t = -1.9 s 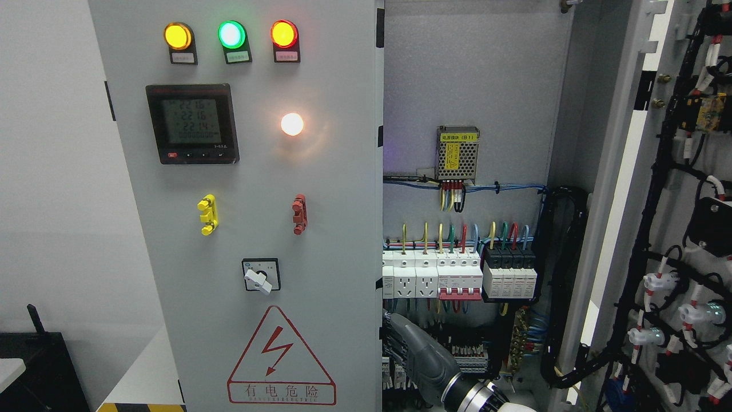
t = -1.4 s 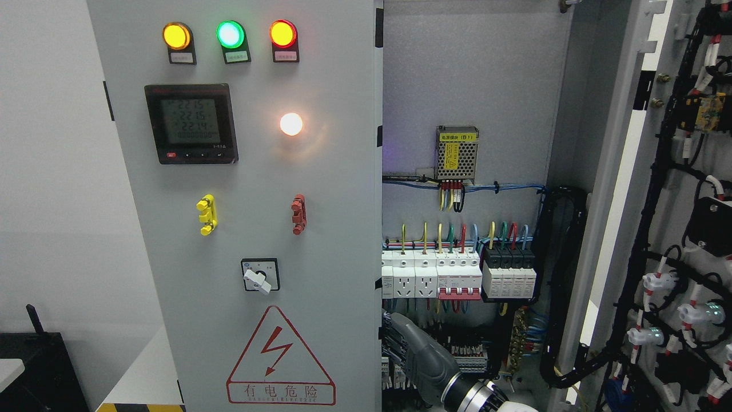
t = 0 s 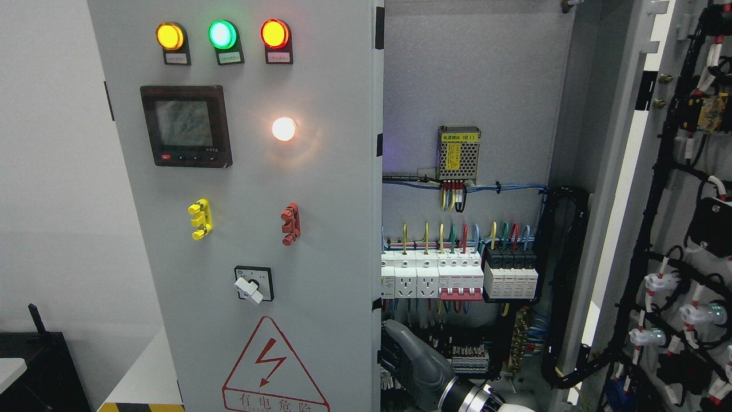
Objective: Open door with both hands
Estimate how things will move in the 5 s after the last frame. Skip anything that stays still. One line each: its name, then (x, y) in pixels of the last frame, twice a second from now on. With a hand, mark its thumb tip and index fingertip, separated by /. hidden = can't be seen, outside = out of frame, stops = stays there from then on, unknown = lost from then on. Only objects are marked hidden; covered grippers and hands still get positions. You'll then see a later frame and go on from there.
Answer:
grey door with indicator lights and meter: (256, 195) (255, 195) (255, 195) (253, 195) (251, 195) (249, 195) (245, 195) (240, 195) (232, 195) (215, 195) (197, 195)
right robot hand: (373, 320)/(360, 341) (371, 326)/(359, 346) (370, 331)/(359, 352) (367, 338)/(357, 358) (364, 350)/(354, 370) (359, 360)/(350, 380) (354, 364)/(346, 386) (346, 372)/(339, 393) (334, 381)/(327, 400) (305, 395)/(298, 407) (288, 400)/(278, 410)

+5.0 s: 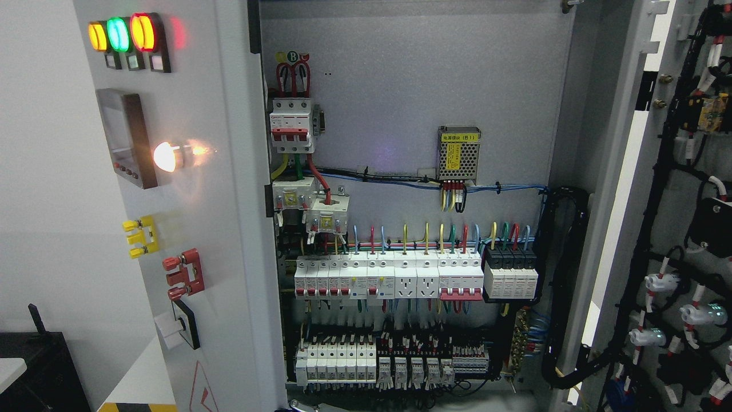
grey door with indicator lights and meter: (197, 195) (178, 195) (159, 195) (138, 195) (117, 195) (101, 195) (86, 196) (78, 202) (76, 210) (73, 218) (72, 220)

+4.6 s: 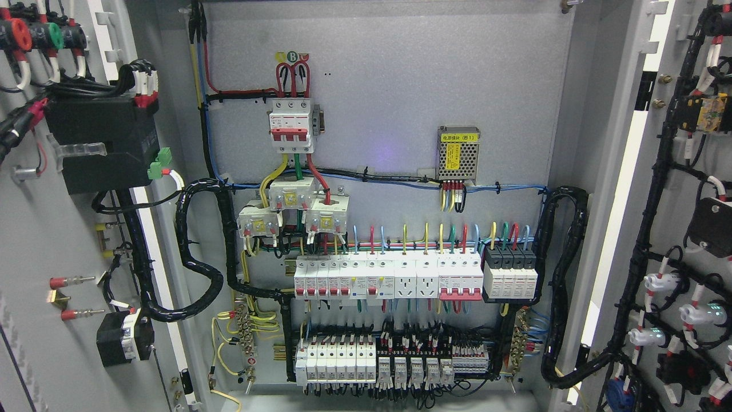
right robot hand: outside outside outside (293, 406)/(289, 392) (336, 410)/(331, 399) outside outside outside outside outside outside

